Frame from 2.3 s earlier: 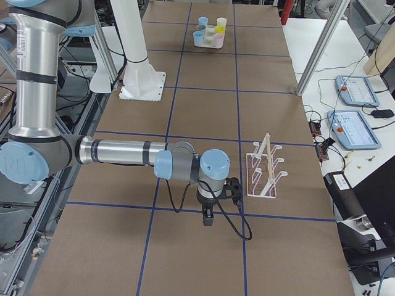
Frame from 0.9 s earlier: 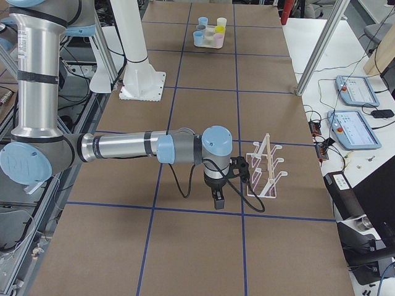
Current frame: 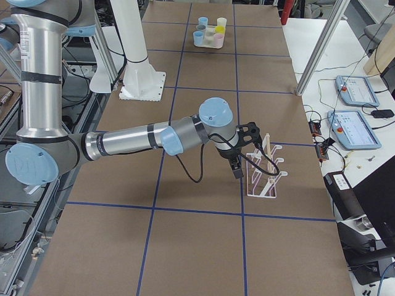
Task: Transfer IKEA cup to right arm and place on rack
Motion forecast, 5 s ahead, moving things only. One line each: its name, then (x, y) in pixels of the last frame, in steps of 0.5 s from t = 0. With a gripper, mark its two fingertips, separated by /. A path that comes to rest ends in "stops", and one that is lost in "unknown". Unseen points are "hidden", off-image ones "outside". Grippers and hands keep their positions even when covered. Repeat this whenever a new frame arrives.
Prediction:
white cup: (222, 23) (222, 23) (222, 23) (222, 23) (222, 23) (222, 23) (222, 22) (223, 20) (226, 16) (228, 12) (226, 21)
robot's left gripper: outside outside (238, 2)/(231, 8) (233, 12)/(227, 18) (227, 16)/(220, 21) (224, 19)/(220, 22) (222, 21)/(222, 21) (229, 12)/(229, 12) (236, 2)/(236, 2) (234, 1)/(234, 1) (227, 19)/(227, 18)
robot's right gripper: (233, 155)/(240, 175) (228, 142)/(236, 160) (220, 118)/(227, 134) (215, 102)/(221, 118) (215, 101)/(221, 117) (215, 101)/(221, 117) (215, 101)/(221, 117) (216, 100)/(222, 116) (222, 93)/(230, 108) (223, 78)/(235, 90) (219, 68)/(232, 75)

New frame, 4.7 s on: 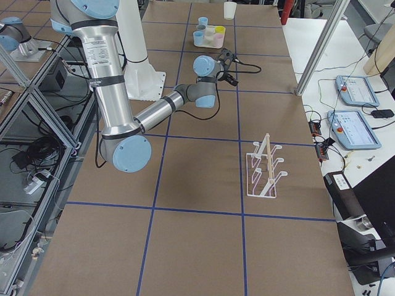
white cup: (230, 10) (223, 29) (219, 39) (215, 47) (214, 48) (213, 49) (212, 50) (212, 50) (213, 52) (213, 53) (220, 62)
robot's left gripper: (231, 8)/(231, 8) (223, 29)/(223, 29) (216, 41)/(216, 41) (215, 47)/(215, 47) (214, 51)/(214, 51) (213, 51)/(213, 51) (211, 52)/(211, 52) (211, 52)/(211, 52) (211, 52)/(211, 52) (211, 51)/(212, 47) (220, 43)/(219, 38)
robot's right gripper: (222, 71)/(235, 81) (213, 64)/(226, 69) (206, 58)/(220, 63) (205, 57)/(218, 62) (205, 57)/(218, 61) (206, 57)/(219, 61) (206, 57)/(219, 61) (206, 57)/(218, 61) (207, 57)/(217, 60) (207, 58)/(217, 61) (211, 66)/(220, 70)

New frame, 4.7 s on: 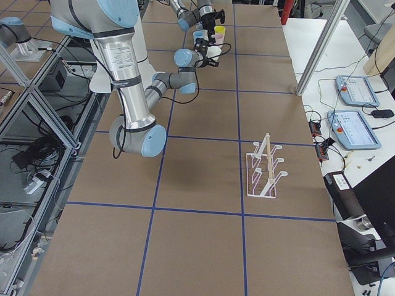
white cup: (214, 54) (226, 71) (241, 83) (256, 99) (274, 119) (291, 140) (297, 152) (292, 155) (288, 158) (285, 158) (282, 158)
robot's left gripper: (214, 49)/(214, 44) (226, 32)/(224, 30) (232, 11)/(227, 12) (230, 6)/(225, 8) outside/(223, 2) outside/(221, 0) stops
robot's right gripper: (208, 60)/(217, 63) (218, 76)/(227, 79) (235, 91)/(244, 92) (253, 106)/(265, 102) (278, 132)/(293, 126) (296, 154)/(311, 147) (292, 158)/(307, 151) (287, 163)/(301, 156) (284, 165)/(298, 158) (281, 166)/(294, 159) (279, 165)/(292, 158)

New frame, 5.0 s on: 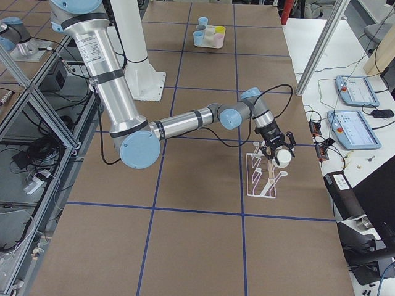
white cup: (282, 158) (280, 161) (279, 164) stops
robot's left gripper: outside/(219, 1) outside/(219, 1) outside/(219, 1) outside (228, 0)/(223, 5) (227, 12)/(223, 17) (225, 22)/(222, 26) (224, 24)/(222, 28) (223, 28)/(221, 30) stops
robot's right gripper: (279, 165)/(292, 158) (276, 163)/(294, 153) (277, 153)/(295, 143) (262, 127)/(281, 122) (243, 96)/(260, 99) (233, 82)/(248, 88) (231, 82)/(246, 88) stops

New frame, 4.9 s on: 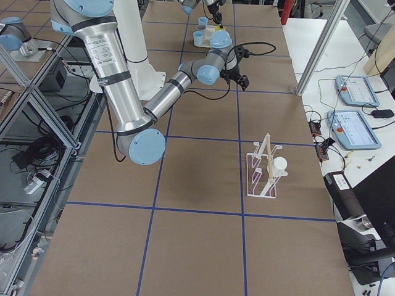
yellow cup: (220, 30) (222, 19) (224, 8) (221, 13) (217, 27) (215, 36) (213, 44) (212, 47) stops
robot's left gripper: (222, 28)/(222, 28) (226, 17)/(226, 17) (227, 2)/(227, 2) (223, 12)/(223, 11) (218, 28)/(218, 28) (217, 38)/(217, 38) (215, 44)/(215, 44) (214, 47)/(214, 47) stops
robot's right gripper: (229, 83)/(244, 89) (227, 81)/(241, 87) (224, 75)/(237, 81) (218, 74)/(230, 79) (211, 68)/(223, 73) (205, 61)/(218, 66) (203, 54)/(216, 58) stops

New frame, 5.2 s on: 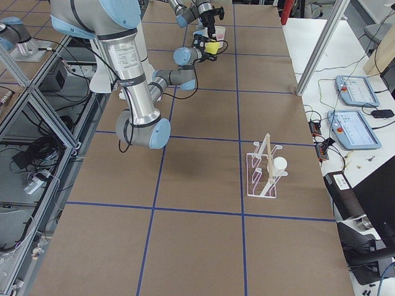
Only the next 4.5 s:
yellow cup: (212, 48) (215, 51) (229, 61) (243, 70) (263, 86) (281, 108) (295, 135) (298, 151) (296, 161) (293, 171)
robot's left gripper: (215, 47)/(215, 43) (222, 36)/(222, 33) (230, 16)/(227, 17) (232, 2)/(227, 6) stops
robot's right gripper: (206, 52)/(215, 56) (208, 55)/(217, 59) (220, 65)/(229, 68) (236, 75)/(246, 75) (257, 93)/(269, 88) (277, 112)/(290, 103) (294, 142)/(306, 131) (305, 166)/(316, 155) (299, 177)/(310, 165) (293, 179)/(303, 168)

